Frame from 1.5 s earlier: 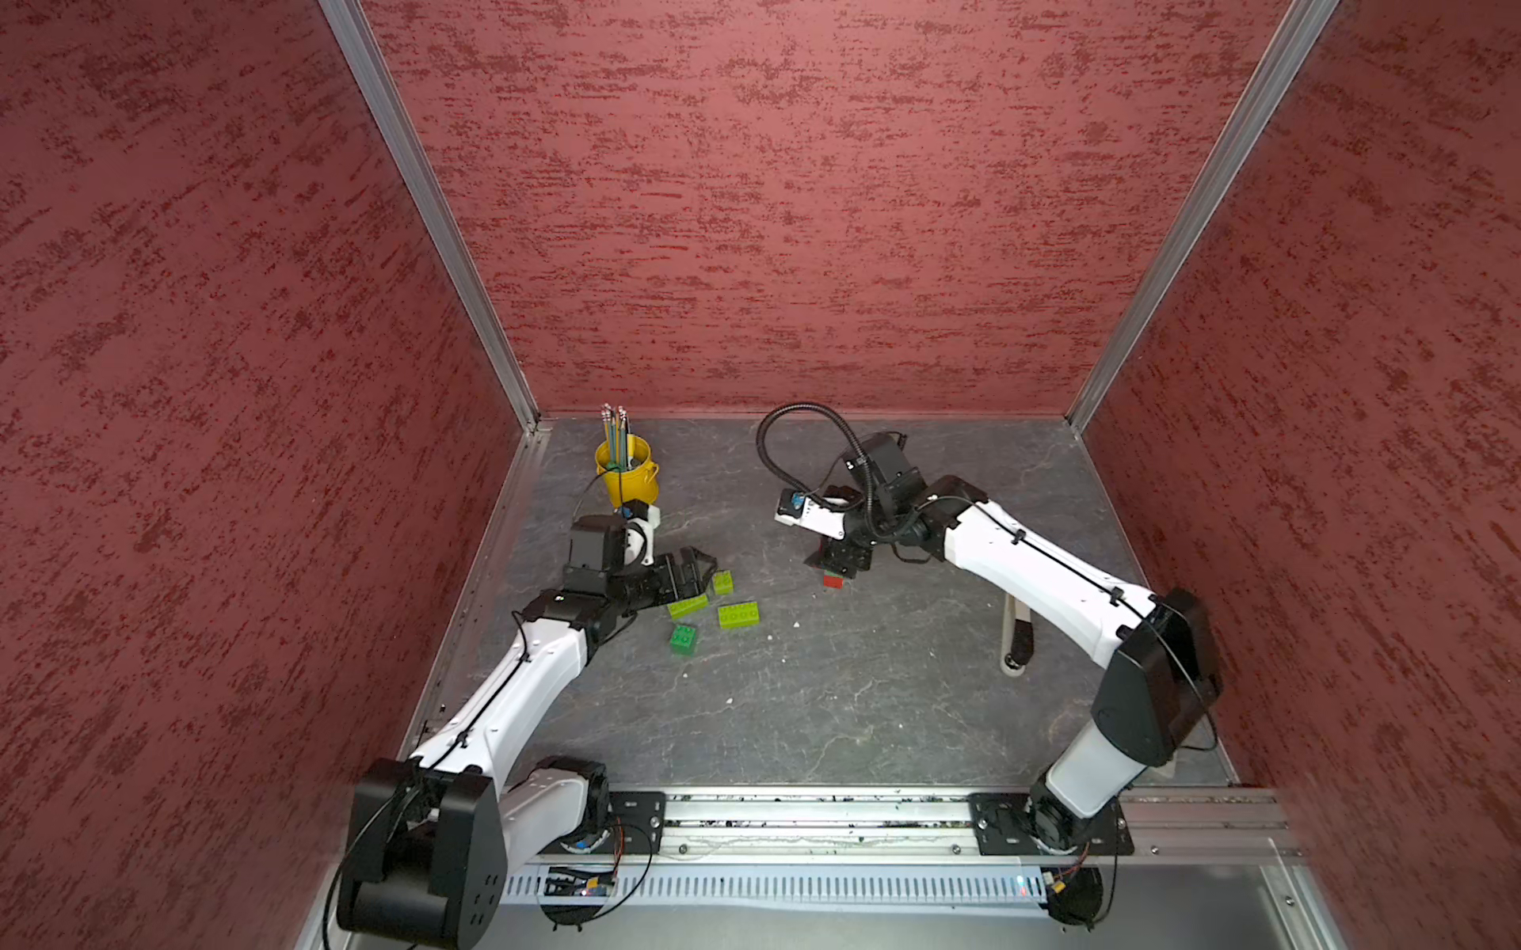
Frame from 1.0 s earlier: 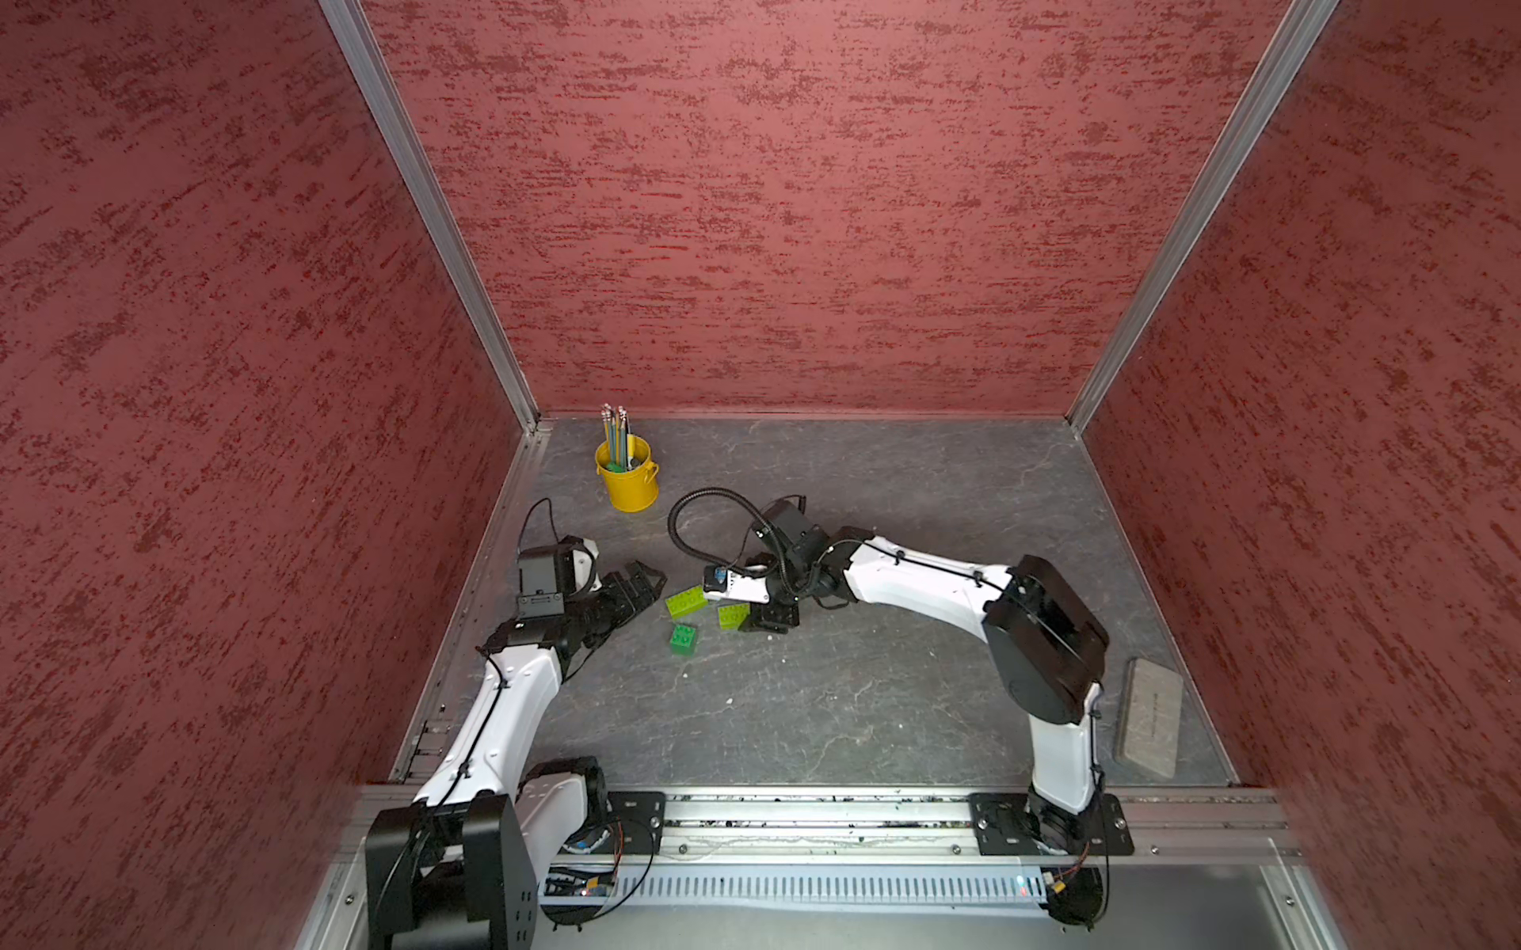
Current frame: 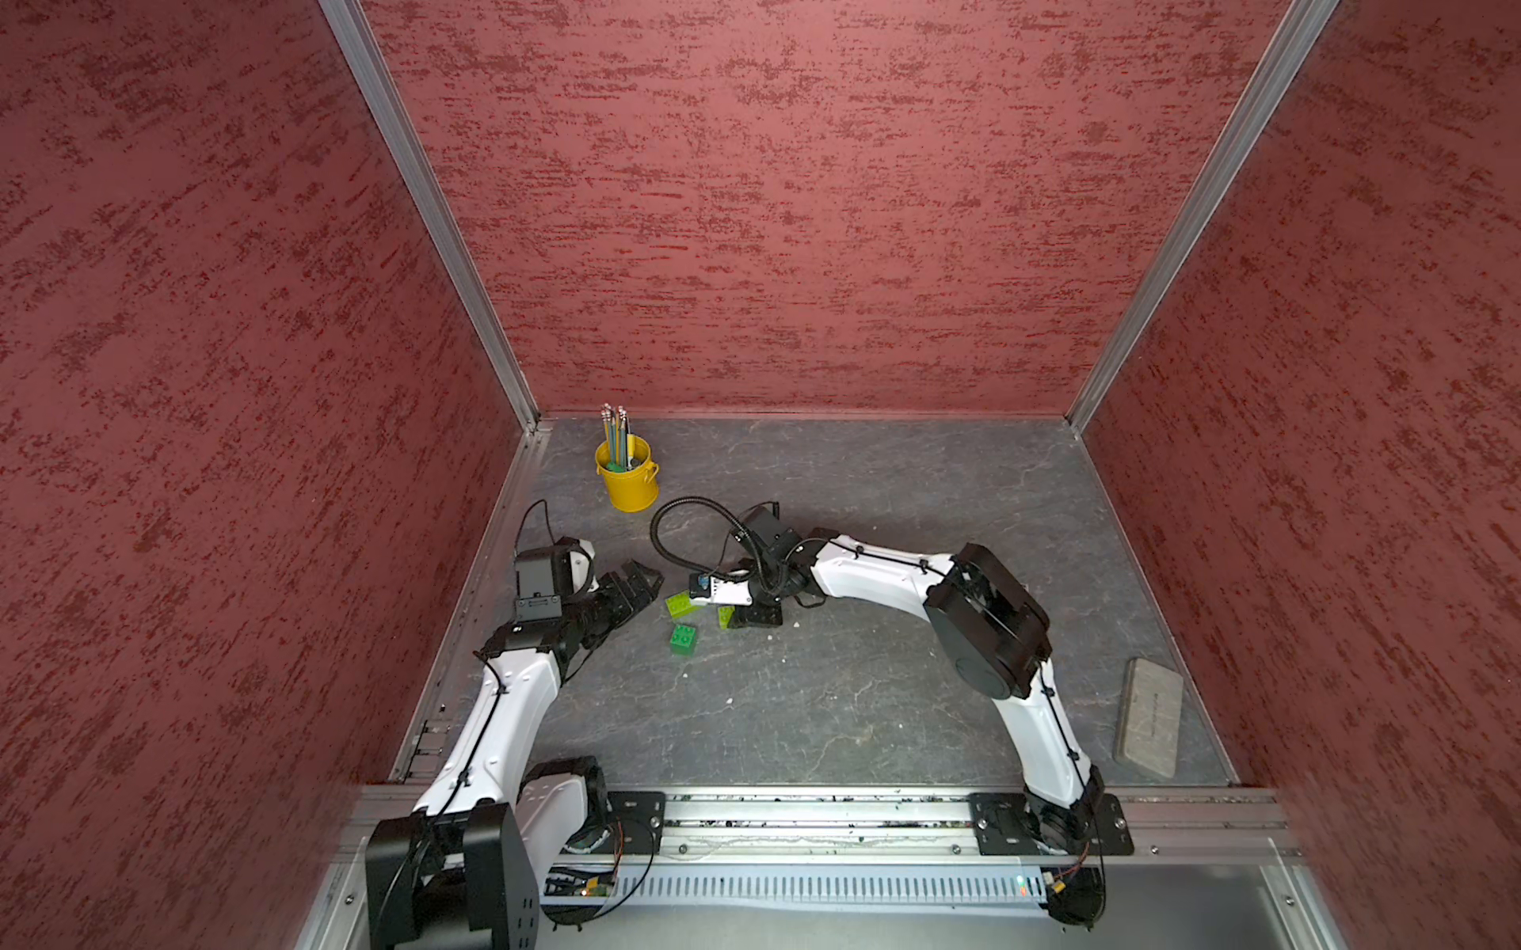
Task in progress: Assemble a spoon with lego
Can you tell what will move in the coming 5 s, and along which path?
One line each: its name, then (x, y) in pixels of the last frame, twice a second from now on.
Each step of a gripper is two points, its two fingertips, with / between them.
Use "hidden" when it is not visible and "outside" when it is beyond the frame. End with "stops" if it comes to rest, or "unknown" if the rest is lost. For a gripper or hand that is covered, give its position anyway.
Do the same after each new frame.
long lime green lego brick: (739, 615) (775, 558) (810, 501) (822, 515) (834, 528) (844, 539) stops
robot's left gripper: (621, 610)/(660, 577) (622, 610)/(662, 577) (667, 594)/(710, 577) (711, 578)/(755, 575) (722, 575)/(766, 575) stops
robot's right gripper: (733, 624)/(731, 599) (737, 622)/(736, 605) (804, 517)/(810, 499) (849, 533)/(856, 517) (847, 551)/(853, 535) (845, 548)/(850, 532) (840, 548)/(845, 531) (841, 547)/(846, 531) (844, 549)/(848, 532) (849, 551)/(851, 533) (856, 549)/(856, 531)

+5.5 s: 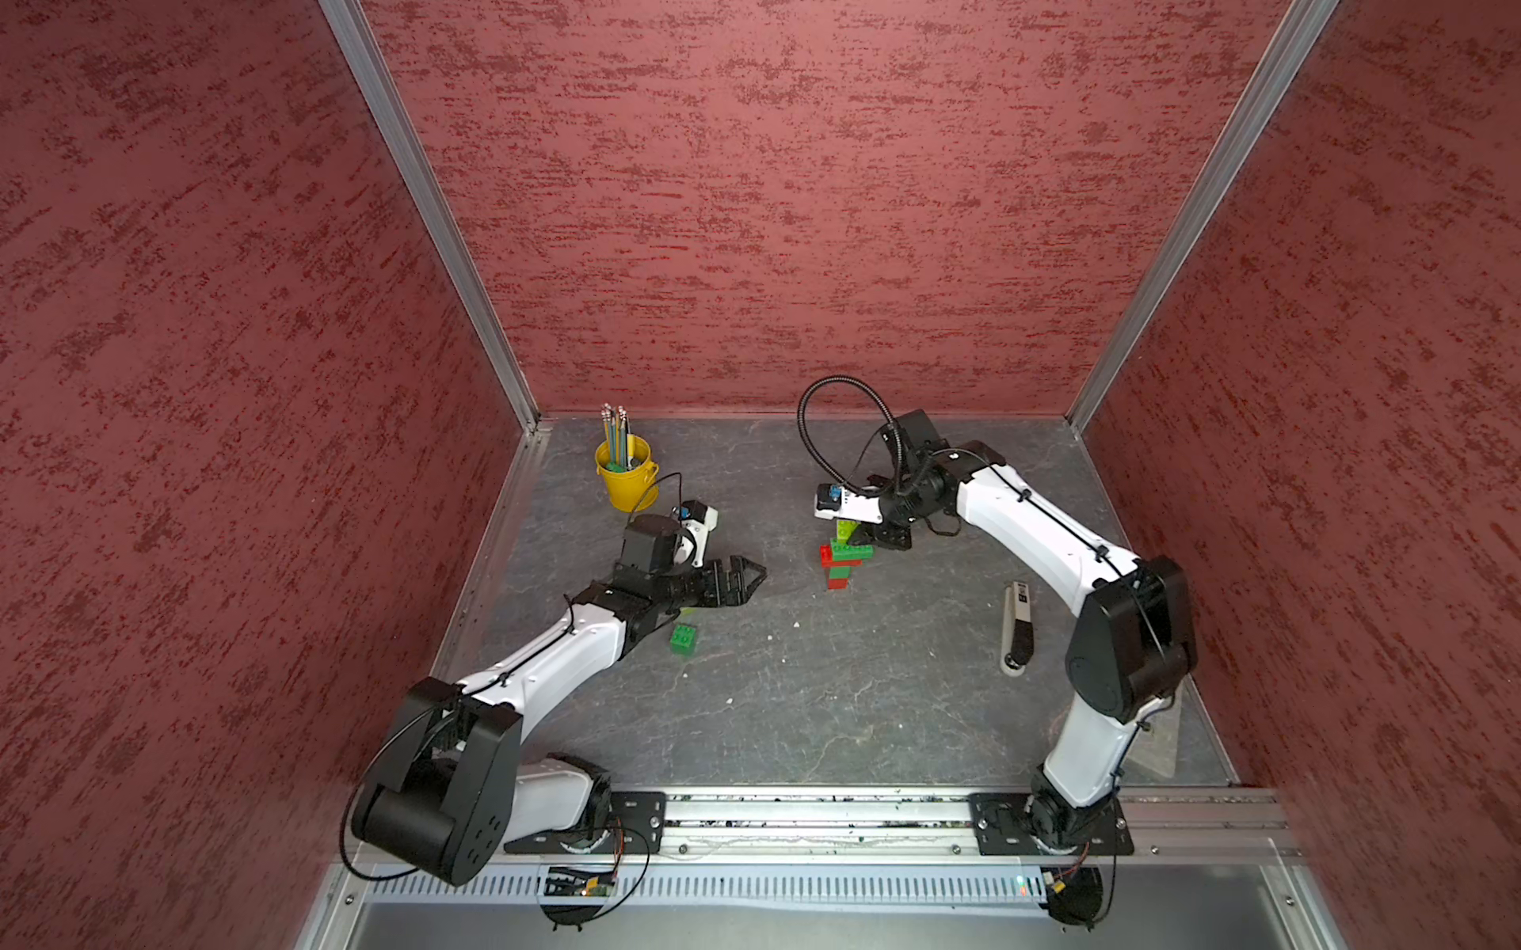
robot's right gripper: (852, 542)/(851, 524) (850, 549)/(849, 532) (850, 551)/(848, 534) (849, 553)/(847, 536) (849, 555)/(847, 537) (848, 549)/(845, 531) (848, 562)/(845, 544) (842, 558)/(839, 541) (836, 559)/(833, 540) (838, 572)/(833, 545) (839, 574)/(832, 540)

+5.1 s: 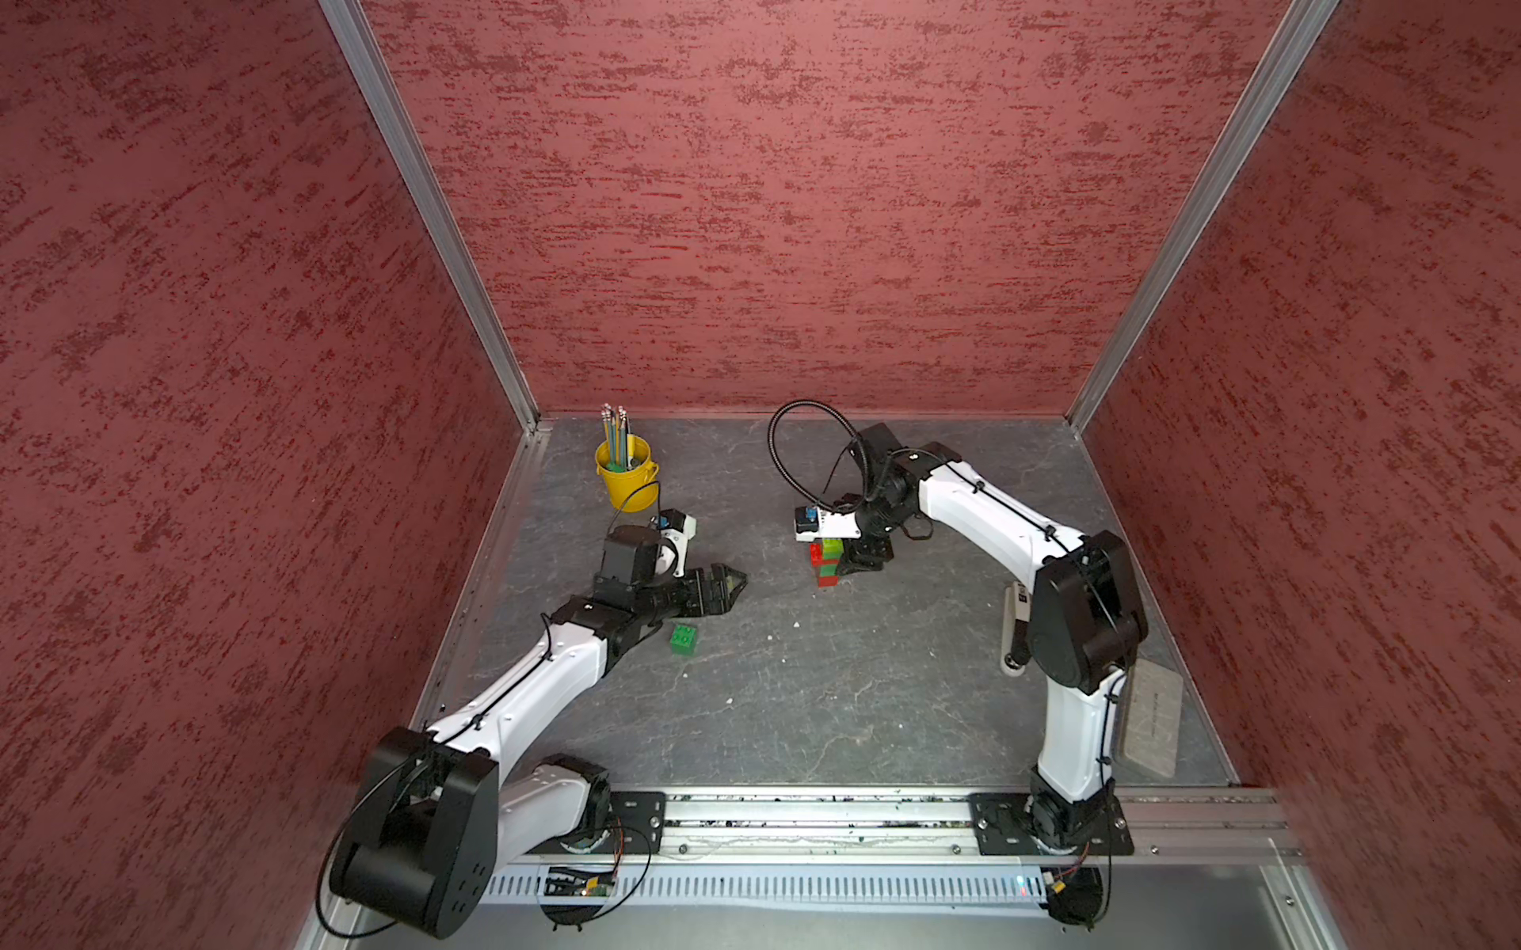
small dark green lego brick: (682, 639) (682, 639) (682, 639) hidden (682, 639) (682, 641) (687, 644) (716, 643) (739, 641) (739, 641) hidden
robot's left gripper: (699, 582)/(745, 579) (678, 592)/(729, 584) (653, 624)/(704, 608) (660, 653)/(711, 646) (670, 626)/(710, 627) (675, 634)/(708, 636) (678, 638)/(702, 638) (716, 645)/(751, 636) (704, 639)/(747, 634) (724, 653)/(765, 646) (753, 622)/(792, 622)
robot's right gripper: (839, 574)/(832, 538) (837, 564)/(831, 520) (840, 519)/(855, 461) (863, 492)/(905, 457) (882, 495)/(921, 467) (898, 474)/(939, 457) stops

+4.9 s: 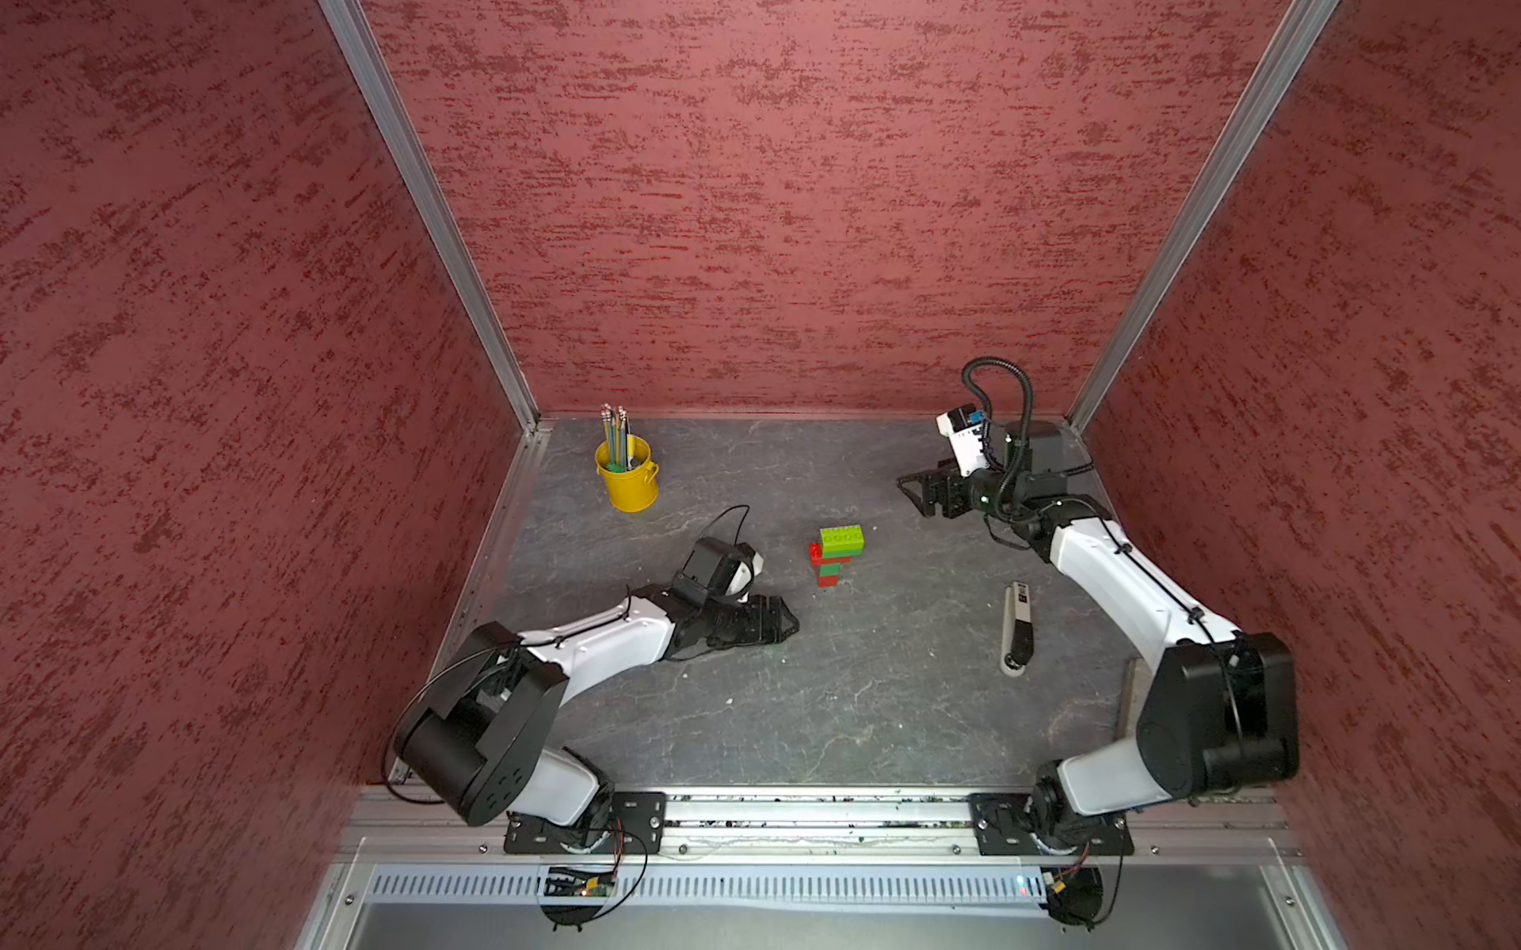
robot's left gripper: (759, 632)/(797, 627) (742, 623)/(778, 651) (776, 601)/(797, 632) (779, 573)/(799, 612) (756, 626)/(769, 663) (767, 612)/(779, 648) (774, 615)/(782, 640) (775, 621)/(780, 639) (780, 567)/(786, 585) (790, 528)/(795, 545) (802, 528)/(806, 546)
robot's right gripper: (899, 481)/(938, 466) (900, 481)/(938, 466) (899, 482)/(938, 467) (899, 483)/(938, 467) (900, 483)/(938, 467) (900, 484)/(939, 467) (900, 485)/(939, 469) (899, 485)/(939, 470) (901, 504)/(928, 517) (885, 508)/(899, 531) (856, 527)/(868, 552)

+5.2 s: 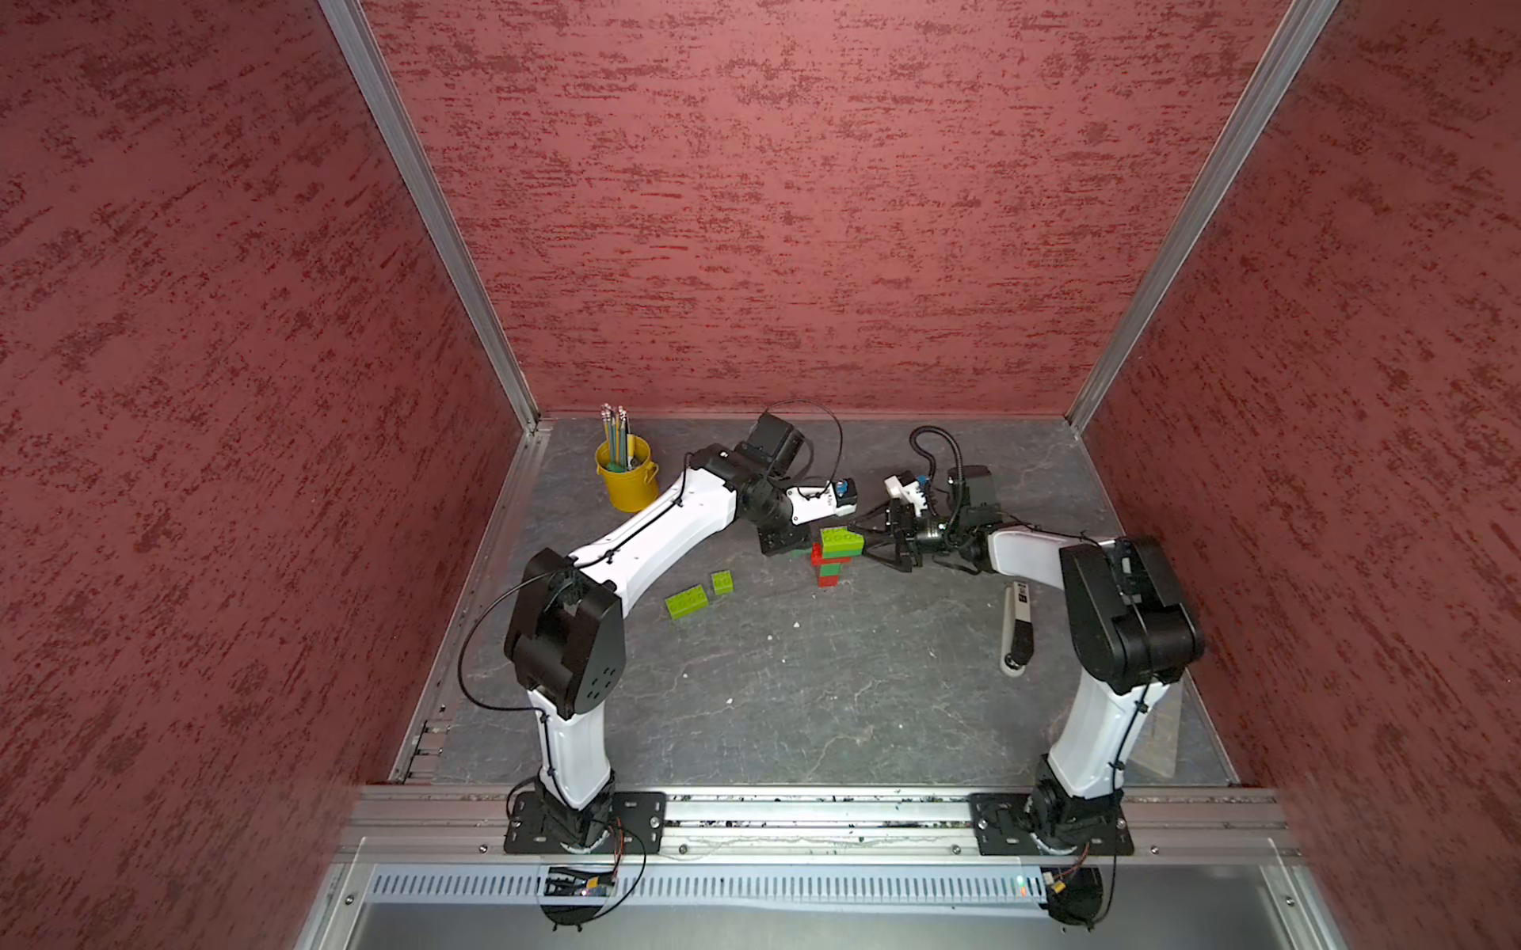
robot's left gripper: (804, 527)/(807, 545) (815, 530)/(818, 548) (816, 529)/(819, 547) (815, 532)/(819, 550) (820, 532)/(824, 550) (822, 531)/(826, 548) (820, 532)/(825, 556) (821, 535)/(825, 552) (821, 536)/(824, 552) (816, 539)/(824, 571) (816, 529)/(827, 574)

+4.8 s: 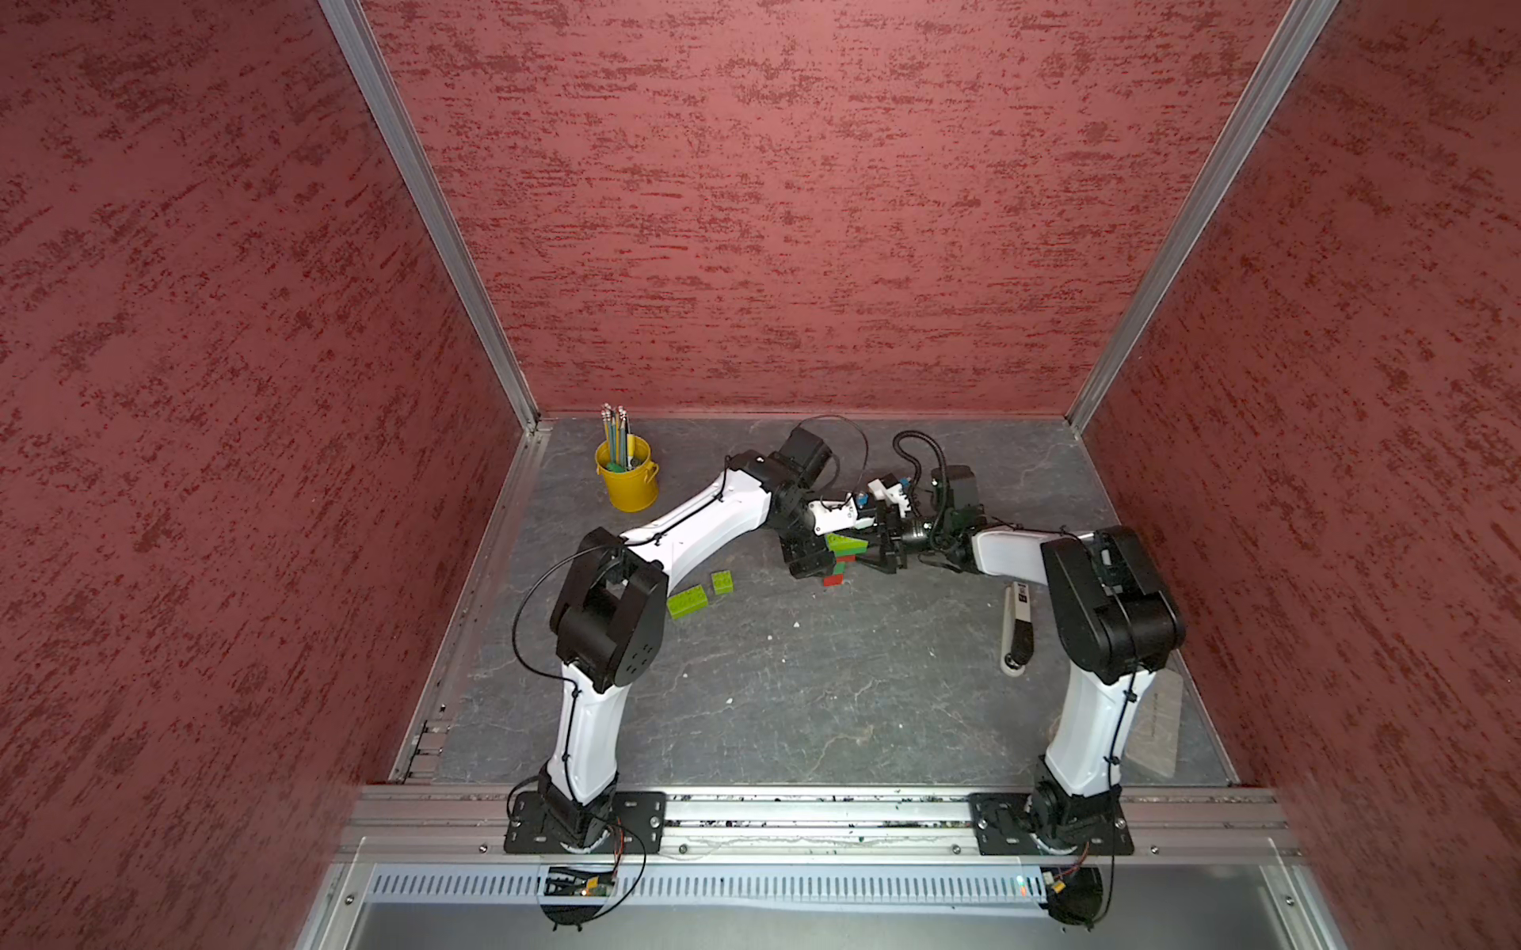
red and green lego stack: (834, 565) (861, 564) (874, 563) (875, 563) (875, 563) (875, 563) (875, 563) (872, 570) (852, 562) (839, 566) (834, 575)
small dark green lego brick: hidden (827, 568) (828, 568) (829, 568) (829, 568) (829, 568) (829, 565) (829, 568) (812, 540) stops
robot's left gripper: (817, 531)/(828, 573) (812, 514)/(825, 562) (794, 508)/(817, 553) (710, 513)/(757, 526) (699, 564)/(745, 571) (700, 571)/(745, 577) (699, 574)/(744, 580) (697, 576)/(742, 581) (696, 572)/(741, 578) (705, 566)/(751, 573) (769, 530)/(814, 539)
robot's right gripper: (834, 529)/(842, 553) (843, 519)/(852, 543) (867, 521)/(883, 543) (866, 529)/(902, 510) (867, 563)/(881, 515) (858, 568)/(866, 527) (840, 563)/(845, 531) (841, 564)/(843, 549) (832, 543)/(837, 526) (838, 548)/(846, 533) (838, 552)/(846, 536)

